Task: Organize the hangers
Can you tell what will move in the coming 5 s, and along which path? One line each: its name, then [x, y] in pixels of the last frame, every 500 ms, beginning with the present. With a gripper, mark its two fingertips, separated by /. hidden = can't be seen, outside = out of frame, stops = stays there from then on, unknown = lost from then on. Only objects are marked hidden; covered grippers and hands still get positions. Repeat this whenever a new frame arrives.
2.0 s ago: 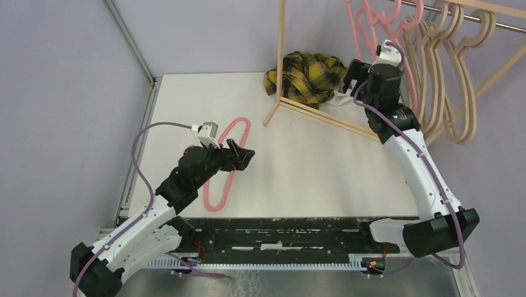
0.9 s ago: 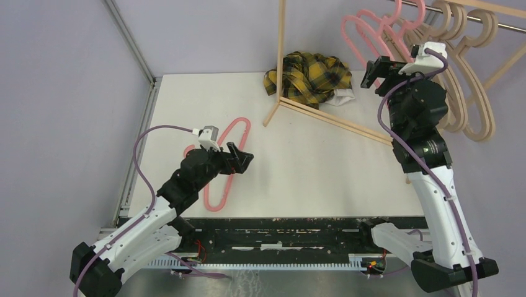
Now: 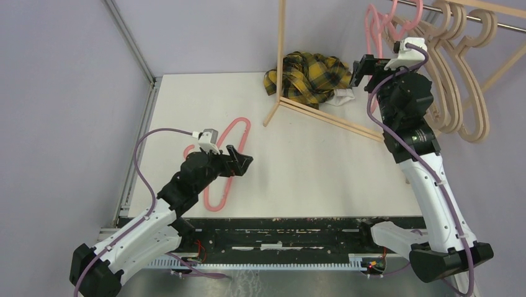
pink plastic hanger: [224, 163] [224, 163] [224, 163] [224, 163] [224, 163] [224, 163] [225, 162] [228, 157] [252, 148] [257, 148] [258, 143]
robot's left gripper: [233, 156]/[251, 157] [234, 157]/[252, 158] [234, 158]/[253, 157] [199, 134]/[220, 125] [180, 149]/[197, 135] [199, 179]/[212, 169] [206, 177]/[212, 173] [219, 174]/[219, 174] [239, 161]/[239, 161] [246, 164]/[246, 164] [248, 163]/[248, 163]
robot's right gripper: [357, 61]/[388, 62] [364, 59]/[395, 63] [356, 59]/[385, 53] [274, 115]/[292, 105] [239, 157]/[255, 148] [257, 140]/[275, 136] [271, 141]/[289, 139] [274, 144]/[292, 143] [262, 158]/[276, 152] [264, 170]/[280, 167] [263, 175]/[273, 174]

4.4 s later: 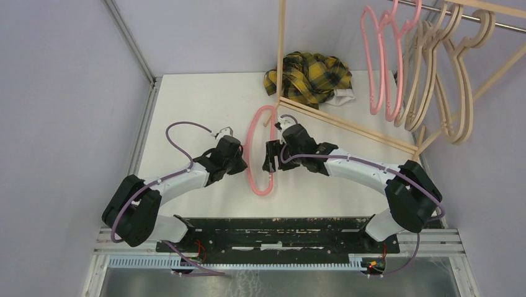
pink plastic hanger: [257, 148] [258, 144] [258, 139] [257, 129] [252, 125] [249, 123] [247, 121] [249, 119] [256, 117] [256, 105] [263, 100]
robot's left gripper: [246, 164]/[246, 164] [248, 163]/[248, 163] [246, 161]/[250, 159] [234, 164]/[249, 158] [247, 151]/[259, 147] [253, 146]/[255, 145] [241, 143]/[243, 142] [243, 139]/[246, 139] [250, 138]/[252, 138] [252, 133]/[254, 132] [246, 130]/[258, 127]
robot's right gripper: [263, 168]/[278, 164] [263, 174]/[274, 173] [266, 174]/[266, 174] [264, 166]/[264, 166] [260, 167]/[260, 167] [260, 165]/[262, 165] [276, 153]/[291, 147] [251, 179]/[264, 168] [247, 173]/[260, 162] [248, 161]/[255, 156] [257, 156]/[260, 154]

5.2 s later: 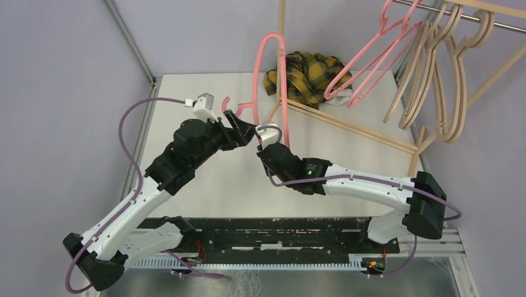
pink plastic hanger: [266, 99] [289, 86] [303, 62] [314, 38] [325, 25] [334, 27] [344, 28] [349, 37] [351, 46] [358, 53] [347, 53]
pink plastic hanger: [367, 53] [368, 53] [368, 53] [368, 53] [369, 52] [370, 51] [371, 50] [375, 50] [380, 52] [384, 56] [383, 57]
pink plastic hanger: [386, 58] [387, 57] [387, 57] [387, 57] [387, 57] [388, 57] [389, 57] [393, 56] [398, 56] [401, 59] [401, 61]
robot's left gripper: [240, 131]/[258, 127] [230, 139]/[246, 138] [228, 140]/[245, 138] [222, 141]/[239, 140] [224, 145]/[243, 144] [226, 146]/[245, 144] [226, 146]/[244, 144] [226, 146]/[245, 145] [226, 147]/[246, 145] [227, 153]/[248, 150] [227, 154]/[248, 151]
robot's right gripper: [263, 158]/[266, 156] [269, 148]/[272, 147] [264, 109]/[267, 109] [274, 68]/[276, 69] [275, 66]/[277, 67] [282, 67]/[284, 68] [297, 60]/[299, 62] [313, 63]/[315, 64] [315, 64]/[327, 73] [324, 74]/[347, 77] [328, 84]/[356, 86]

